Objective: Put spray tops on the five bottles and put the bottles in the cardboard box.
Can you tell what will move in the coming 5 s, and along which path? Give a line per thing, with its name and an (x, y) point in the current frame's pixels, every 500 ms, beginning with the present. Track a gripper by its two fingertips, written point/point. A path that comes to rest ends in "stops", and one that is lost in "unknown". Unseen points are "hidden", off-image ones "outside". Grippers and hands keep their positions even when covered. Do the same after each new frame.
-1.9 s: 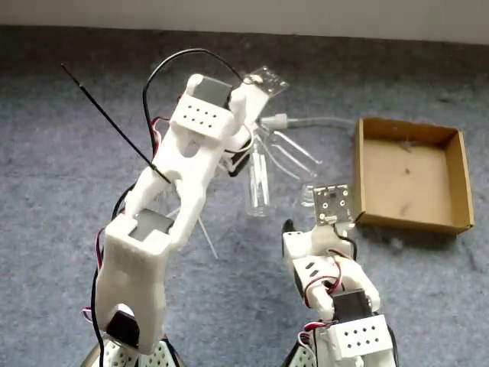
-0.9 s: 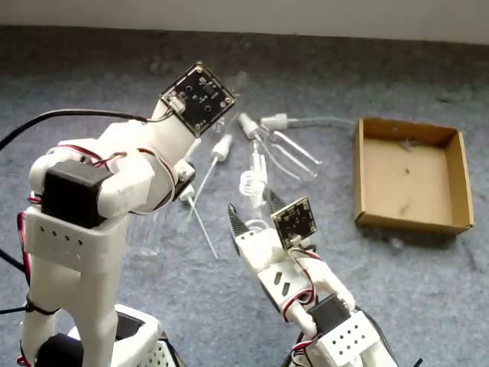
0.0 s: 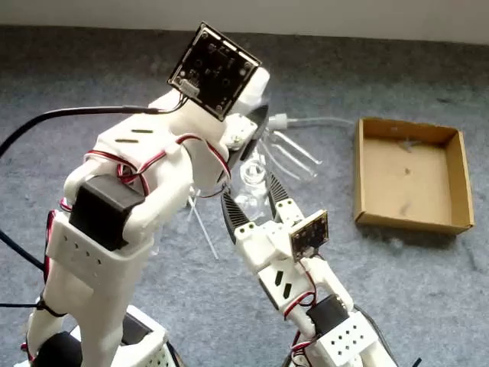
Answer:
white spray top with tube: (235, 112) (241, 69) (244, 87) (252, 96) (247, 94) (235, 89) (233, 93) (232, 93) (238, 109) (244, 129) (249, 144)
left gripper: (241, 93)/(268, 105) (235, 30)/(274, 44) (226, 49)/(272, 56) (235, 65)/(279, 70) (229, 63)/(271, 68) (215, 57)/(258, 60) (214, 61)/(257, 64) (211, 60)/(255, 62) (219, 79)/(259, 82) (229, 103)/(264, 107) (236, 120)/(268, 125)

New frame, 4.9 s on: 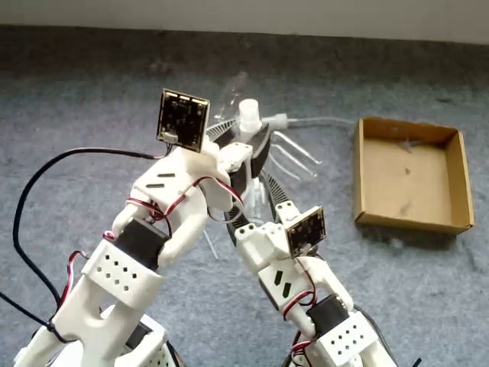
white spray top with tube: (251, 143) (246, 149) (245, 152) (243, 156) (241, 161) (242, 165) (251, 168) (261, 171) (267, 173) stops
clear plastic bottle: (251, 194) (251, 194) (251, 195) (251, 197) (251, 199) (252, 200) (257, 196) (261, 193) (265, 191) stops
left gripper: (238, 119)/(269, 123) (232, 124)/(263, 131) (231, 128)/(262, 134) (228, 134)/(259, 140) (226, 140)/(257, 145) (226, 146)/(257, 151) (234, 151)/(270, 160) (242, 157)/(283, 168) (245, 156)/(293, 174) (238, 148)/(297, 177) (231, 139)/(302, 181)
right gripper: (226, 186)/(262, 171) (226, 186)/(261, 170) (226, 188)/(262, 169) (225, 189)/(260, 169) (224, 190)/(259, 170) (225, 190)/(260, 169) (233, 184)/(271, 165) (240, 179)/(283, 162) (244, 175)/(290, 160) stops

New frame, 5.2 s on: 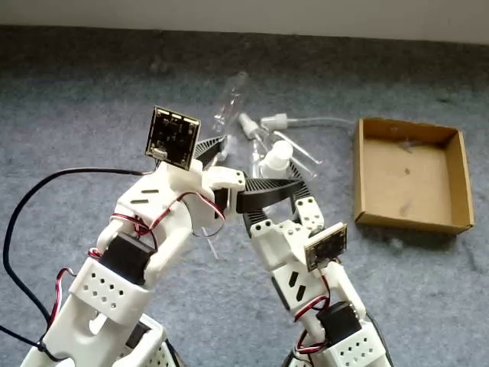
white spray top with tube: (268, 173) (268, 173) (268, 173) (283, 168) (319, 167) (342, 163) (352, 166) (367, 171) (373, 172) (396, 152) (416, 118)
clear plastic bottle: (266, 190) (266, 189) (266, 188) (282, 192) (317, 194) (338, 194) (348, 197) (361, 204) (365, 204) (386, 185) (402, 150)
left gripper: (228, 135)/(303, 182) (204, 104)/(290, 151) (180, 72)/(277, 121) (120, 144)/(189, 151) (137, 184)/(148, 185) (124, 190)/(135, 189) (131, 208)/(143, 208) stops
right gripper: (244, 175)/(290, 160) (244, 175)/(289, 160) (244, 174)/(289, 160) (258, 170)/(303, 158) (295, 171)/(337, 166) (318, 164)/(361, 164) (323, 169)/(368, 170) (335, 173)/(384, 176) (341, 173)/(393, 175) (362, 155)/(417, 157) (381, 127)/(433, 132)

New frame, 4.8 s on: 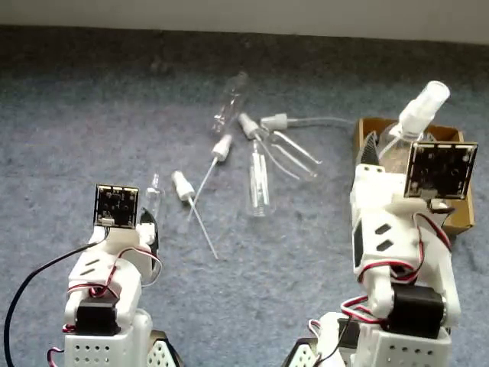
white spray top with tube: (410, 125) (424, 109) hidden hidden (427, 63) (410, 74) (405, 89) (401, 106) (390, 118) stops
clear plastic bottle: (397, 158) (410, 138) hidden (429, 83) (421, 82) (398, 95) (395, 109) (394, 127) (387, 140) stops
right gripper: (374, 131)/(429, 134) (393, 122)/(439, 128) (403, 117)/(445, 124) (410, 89)/(449, 95) (405, 73)/(443, 80) (384, 81)/(420, 85) (382, 94)/(419, 97) (381, 103)/(419, 107) (371, 115)/(408, 117) stops

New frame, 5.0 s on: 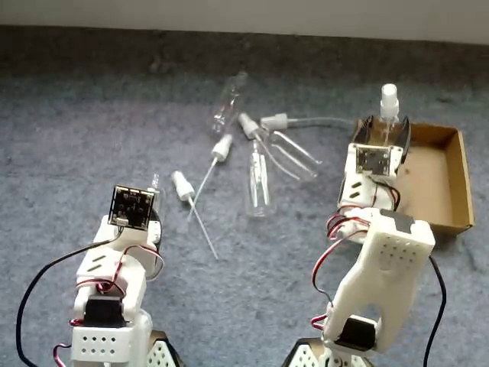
white spray top with tube: (388, 117) (397, 126) (408, 133) (411, 138) stops
clear plastic bottle: (387, 141) (395, 145) (400, 148) (400, 152) stops
left gripper: (141, 207)/(151, 209) (141, 207)/(151, 209) (141, 207)/(151, 209) (142, 208)/(153, 211) (142, 208)/(153, 211) (142, 208)/(153, 211) (142, 208)/(153, 211) (144, 208)/(155, 211) (149, 208)/(160, 212) (149, 208)/(160, 212) (149, 218)/(160, 222)
right gripper: (372, 115)/(407, 116) (380, 122)/(417, 126) (387, 125)/(429, 133) (387, 125)/(439, 138) (385, 138)/(437, 151) (388, 135)/(442, 149) (393, 155)/(449, 171) (394, 166)/(452, 182) (394, 161)/(452, 177) (397, 150)/(461, 162) (364, 149)/(436, 154)

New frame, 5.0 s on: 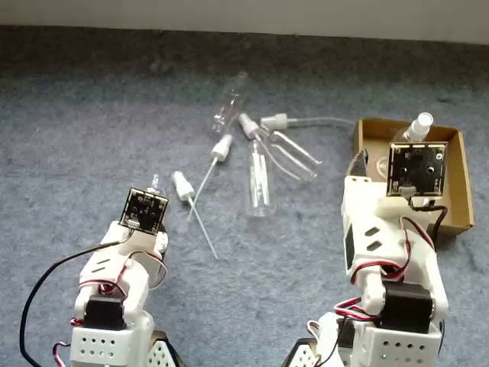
clear plastic bottle: (259, 180) (259, 180) (259, 180) (259, 180) (259, 180) (259, 180) hidden hidden hidden (330, 138) (330, 152)
left gripper: (149, 218)/(160, 222) (133, 213)/(144, 215) (115, 208)/(125, 209) (111, 207)/(121, 207) stops
right gripper: (364, 149)/(436, 154) (353, 152)/(422, 155) (320, 160)/(383, 155) (266, 160)/(345, 148) (237, 162)/(316, 144) (238, 182)/(307, 152) (238, 178)/(296, 150) (237, 156)/(283, 141) (246, 139)/(284, 134) (290, 141)/(335, 138) (306, 153)/(355, 151)

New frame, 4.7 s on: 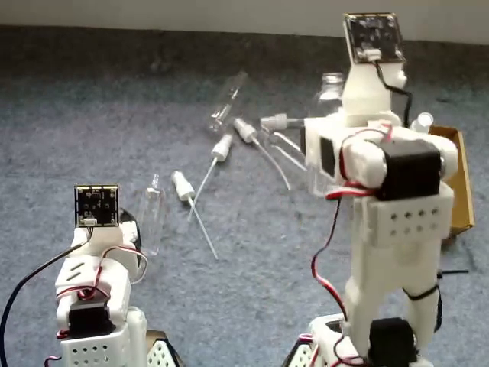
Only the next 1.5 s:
clear plastic bottle: (330, 138) (330, 161) (330, 184) (330, 207)
left gripper: (111, 207)/(121, 207) (108, 204)/(121, 209) (105, 202)/(121, 210) (102, 199)/(121, 212)
right gripper: (307, 141)/(355, 139) (305, 160)/(355, 159) (304, 179)/(354, 179) (302, 198)/(354, 199)

